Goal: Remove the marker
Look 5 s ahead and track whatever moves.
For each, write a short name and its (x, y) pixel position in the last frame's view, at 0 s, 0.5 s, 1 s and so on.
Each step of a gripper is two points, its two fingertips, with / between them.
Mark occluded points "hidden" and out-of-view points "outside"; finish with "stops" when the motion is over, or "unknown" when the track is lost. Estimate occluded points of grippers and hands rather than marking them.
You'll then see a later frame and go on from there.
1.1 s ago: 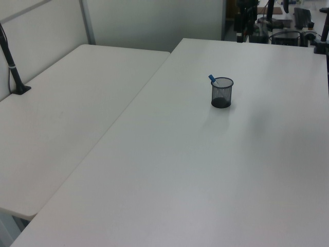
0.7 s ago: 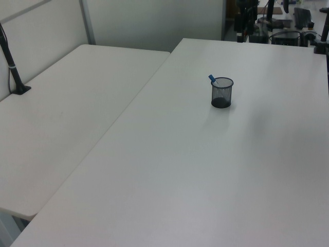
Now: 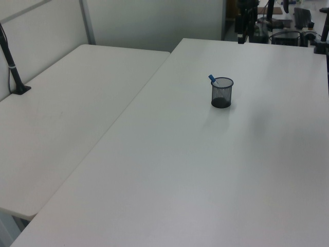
blue and white marker: (218, 89) (218, 89) (218, 89) (218, 89) (218, 89) (218, 89) (218, 84) (216, 55) (232, 80) (246, 122) (246, 130)
gripper: (250, 37)/(241, 44) (244, 46)/(236, 54) (228, 46)/(222, 55) (214, 64)/(209, 74) (213, 73)/(210, 81) (212, 79)/(210, 83) (211, 75)/(210, 77) (209, 40)/(207, 42) (225, 67)/(224, 68) (232, 119)/(232, 121) (230, 125)/(230, 127)

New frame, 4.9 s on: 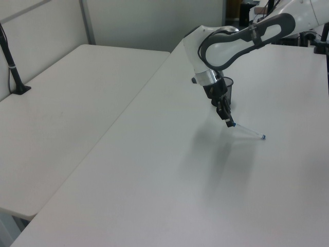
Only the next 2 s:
gripper: (231, 125)/(231, 127) (224, 117)/(222, 127) (221, 74)/(214, 83) (233, 47)/(225, 55) unknown

